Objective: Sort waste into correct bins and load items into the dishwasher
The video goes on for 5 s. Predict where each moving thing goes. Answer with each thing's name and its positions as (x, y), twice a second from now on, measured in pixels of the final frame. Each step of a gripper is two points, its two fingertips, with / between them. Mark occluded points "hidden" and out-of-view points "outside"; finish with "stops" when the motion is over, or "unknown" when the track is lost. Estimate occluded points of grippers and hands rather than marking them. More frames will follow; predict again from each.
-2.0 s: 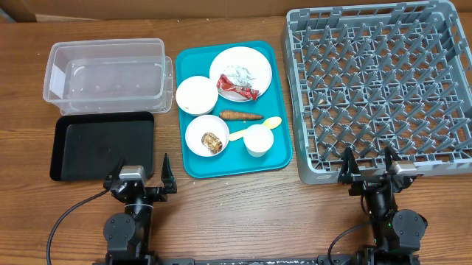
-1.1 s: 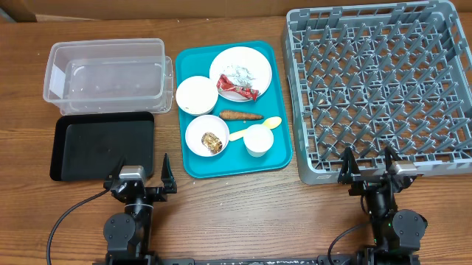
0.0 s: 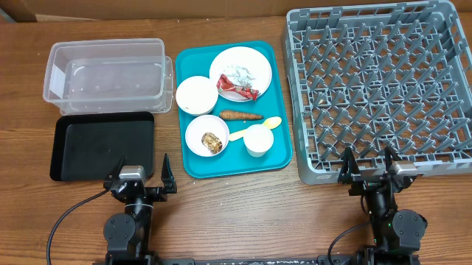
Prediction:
robot's left gripper: (127, 157)/(166, 155) (127, 157)/(166, 155) (127, 157)/(166, 155) (127, 157)/(166, 155) (127, 157)/(166, 155) (123, 158)/(163, 155) (125, 151)/(166, 152) (108, 111)/(157, 115) (162, 35)/(205, 42) (212, 50)/(243, 55) (226, 42)/(263, 52)
robot's right gripper: (346, 149)/(385, 146) (346, 149)/(385, 146) (346, 149)/(385, 146) (346, 149)/(385, 146) (346, 149)/(385, 146) (346, 149)/(385, 146) (340, 152)/(378, 146) (360, 142)/(407, 133) (357, 106)/(399, 107) (343, 103)/(379, 107) (341, 110)/(377, 115)

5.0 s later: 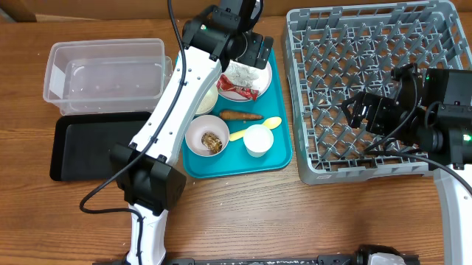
crumpled white napkin: (239, 76) (238, 67) (237, 58) (188, 63) (117, 80) (120, 84) (120, 85) (120, 85) (120, 85) (120, 85) hidden
red wrapper: (237, 88) (237, 87) (237, 86) (237, 85) (237, 85) (237, 85) (237, 85) (240, 90) (153, 62) (135, 69) hidden
robot's left gripper: (226, 42)/(263, 52) (228, 72)/(259, 78) (243, 80)/(243, 80) (151, 40)/(151, 40) (104, 72)/(137, 57) (201, 52)/(237, 53) (229, 79)/(256, 76) (241, 91)/(242, 91) (154, 48)/(157, 47) (103, 72)/(137, 57) (141, 82)/(184, 76)
robot's right gripper: (341, 110)/(377, 115) (341, 115)/(377, 120) (341, 116)/(377, 121) (342, 116)/(378, 121) (342, 116)/(379, 121) (342, 117)/(378, 122) (342, 118)/(378, 124) (340, 119)/(375, 125) stops

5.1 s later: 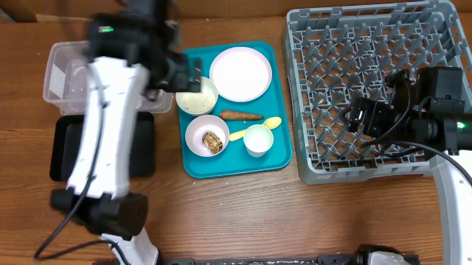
white bowl: (197, 95) (196, 96) (195, 99) (194, 94) (188, 88) (159, 93) (124, 130) (132, 129) (120, 125) (108, 121) (141, 61)
white rice: (197, 97) (196, 99) (195, 102) (194, 96) (187, 91) (157, 96) (117, 136) hidden hidden (118, 153) (118, 153)
robot's left gripper: (158, 87)/(200, 86) (200, 105)/(218, 109) (213, 109)/(213, 109) (211, 107)/(213, 108) (209, 81)/(209, 81) (172, 93)/(172, 93) (135, 119)/(135, 119) (130, 121)/(130, 121) (98, 117)/(98, 117) (93, 113)/(93, 113) (122, 53)/(122, 53)

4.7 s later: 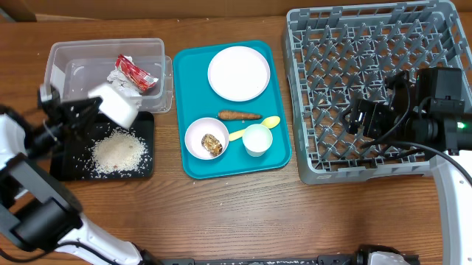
white bowl: (115, 105) (158, 31) hidden (194, 92) (194, 92) hidden hidden (194, 92) (194, 92) (194, 92) hidden
pink bowl: (206, 138) (206, 138) (206, 138) (206, 138) (206, 138) (206, 138) (206, 138) (208, 137) (209, 133) (207, 125) (185, 108)
brown food scrap: (212, 144) (212, 144) (212, 144) (212, 144) (212, 144) (212, 144) (212, 144) (212, 144) (211, 141) (205, 131) (180, 112)
robot's left gripper: (102, 97)/(102, 97) (166, 33)/(166, 33) (213, 77)/(213, 77) (202, 97)/(219, 102) (180, 49)/(211, 54) (203, 109)/(223, 107) (212, 130)/(227, 128) (222, 127)/(230, 125) (228, 131)/(231, 131) (225, 135)/(225, 135) (221, 105)/(222, 105)

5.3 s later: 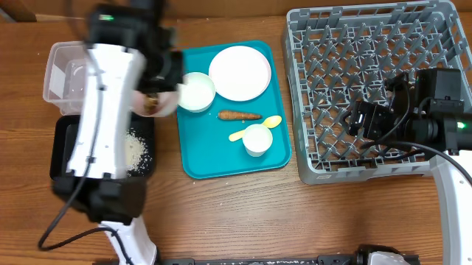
pink bowl: (155, 95) (120, 123) (116, 120) (116, 120) (140, 121) (178, 120) (196, 122) (199, 126) (203, 131) stops
brown food scrap: (151, 101) (114, 124) hidden (117, 152) hidden hidden hidden hidden hidden (122, 158) (122, 158)
white cup: (258, 140) (258, 140) (258, 140) (258, 140) (258, 140) (258, 140) (258, 140) (258, 140) (258, 140) (255, 141) (257, 108)
robot's left gripper: (177, 89)/(177, 89) (126, 114)/(126, 114) (111, 123)/(111, 123) (104, 113)/(104, 113) (106, 112)/(106, 111) (198, 103)/(198, 103) (219, 135)/(219, 135) (214, 135)/(225, 137) (231, 112)/(251, 118) (244, 138)/(245, 138) (245, 89)/(245, 89)
robot's right gripper: (340, 124)/(376, 131) (340, 124)/(376, 131) (340, 125)/(376, 132) (340, 125)/(376, 132) (340, 125)/(376, 132) (340, 125)/(376, 132) (340, 125)/(376, 132) (340, 125)/(376, 132) (340, 125)/(376, 132) (340, 125)/(376, 132) (324, 103)/(352, 105)

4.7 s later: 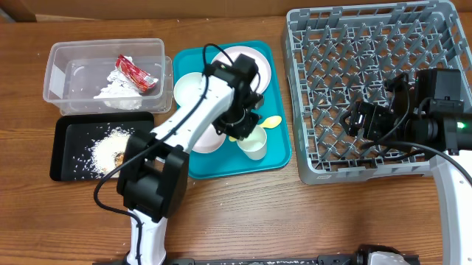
white cup: (252, 142) (260, 85) (273, 80) (273, 81) (293, 101) (317, 126) (337, 146) (334, 148) (329, 151) stops
robot's left gripper: (242, 138)/(242, 138) (248, 76)/(248, 76) (275, 86)/(275, 86) (274, 85)/(274, 84) (273, 86)/(274, 83) (261, 93)/(265, 92) (208, 90)/(215, 90) (207, 87)/(212, 87) (219, 89)/(228, 90) (219, 88)/(231, 91) (237, 101)/(250, 114)
robot's right gripper: (340, 125)/(376, 132) (310, 92)/(332, 85) (277, 92)/(289, 79) (277, 93)/(287, 81) (303, 82)/(314, 73) (346, 111)/(365, 120) (334, 143)/(359, 150) (331, 139)/(355, 145) (324, 142)/(355, 149) (326, 128)/(366, 137) (335, 112)/(378, 120)

